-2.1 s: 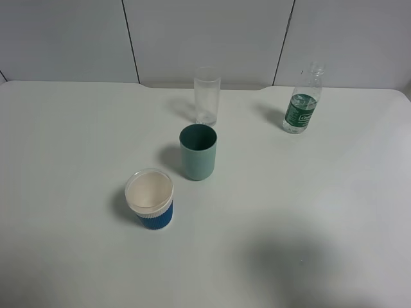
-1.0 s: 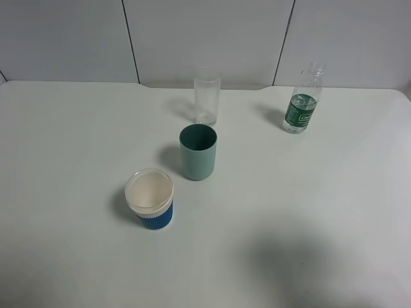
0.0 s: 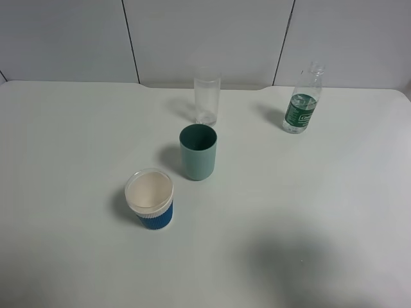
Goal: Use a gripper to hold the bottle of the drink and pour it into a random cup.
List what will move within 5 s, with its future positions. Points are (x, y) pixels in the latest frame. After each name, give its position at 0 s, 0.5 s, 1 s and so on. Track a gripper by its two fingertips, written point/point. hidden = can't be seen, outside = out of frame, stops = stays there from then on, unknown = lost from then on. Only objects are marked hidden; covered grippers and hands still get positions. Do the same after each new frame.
black gripper: outside outside outside outside outside (372, 135)/(402, 120) (369, 137)/(398, 128) (356, 139)/(387, 130) (335, 135)/(373, 128) (318, 133)/(361, 124) (311, 127)/(352, 118)

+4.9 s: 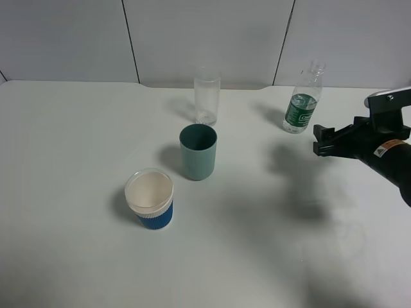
clear plastic bottle with green label: (303, 101) (303, 101) (303, 101) (303, 100) (304, 99) (304, 98) (302, 98) (302, 98) (297, 100) (286, 96) (281, 85)
black gripper: (315, 128)/(356, 119) (301, 123)/(339, 115) (293, 116)/(328, 107) (290, 111)/(325, 102) (288, 106)/(323, 96) (285, 106)/(319, 96) (286, 102)/(311, 96) (286, 101)/(312, 98) (281, 102)/(307, 98) (270, 98)/(296, 93) (264, 90)/(291, 85)

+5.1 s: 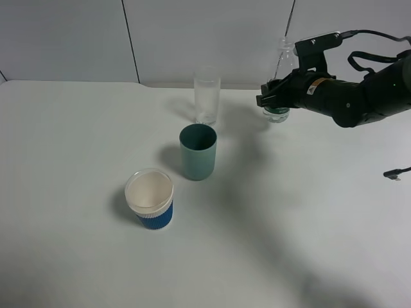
clear plastic bottle with green label: (280, 83) (253, 85) (240, 92) (237, 100) (239, 102) (232, 101) (231, 97) stops
black gripper: (263, 89)/(290, 83) (240, 94)/(263, 82) (228, 103)/(249, 87) (227, 112)/(243, 92) (232, 115)/(245, 92) (227, 114)/(235, 89) (230, 110)/(232, 84) (232, 110)/(230, 84) (234, 109)/(228, 84) (235, 109)/(225, 84) (234, 107)/(222, 83)

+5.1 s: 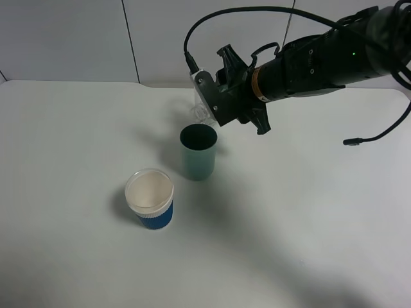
clear plastic bottle with green label: (228, 96) (228, 96) (227, 95) (227, 93) (226, 91) (226, 90) (225, 91) (224, 91) stops
black gripper: (234, 107)/(222, 83) (236, 106)/(221, 83) (236, 105)/(219, 83) (236, 103)/(218, 82) (236, 100)/(218, 80) (235, 99)/(217, 79) (235, 99)/(215, 80) (234, 99)/(214, 80) (234, 99)/(213, 81) (234, 99)/(213, 81) (233, 96)/(212, 78)

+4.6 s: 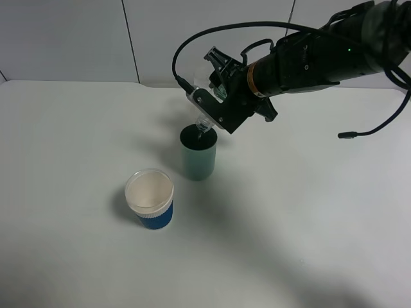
clear plastic bottle with green label: (223, 91) (222, 89) (221, 86) (220, 84) (217, 85) (216, 86) stops
black gripper: (234, 99)/(213, 81) (233, 96)/(211, 78) (232, 93)/(210, 75) (231, 90)/(209, 74) (229, 91)/(205, 75) (229, 91)/(204, 76) (229, 91)/(203, 77) (228, 91)/(203, 78) stops

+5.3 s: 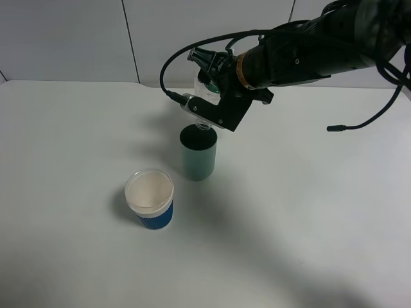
clear plastic bottle with green label: (214, 87) (214, 87) (214, 85) (213, 82) (217, 48) (237, 72) (290, 101) (314, 105) (310, 121) (308, 132) (308, 131)
black gripper: (227, 90)/(200, 80) (225, 93)/(202, 77) (221, 95)/(205, 73) (210, 97)/(216, 68) (202, 61)/(229, 42) (220, 87)/(248, 68) (269, 113)/(304, 98) (291, 115)/(327, 104) (290, 128)/(323, 119) (288, 137)/(320, 130) (288, 136)/(320, 128)

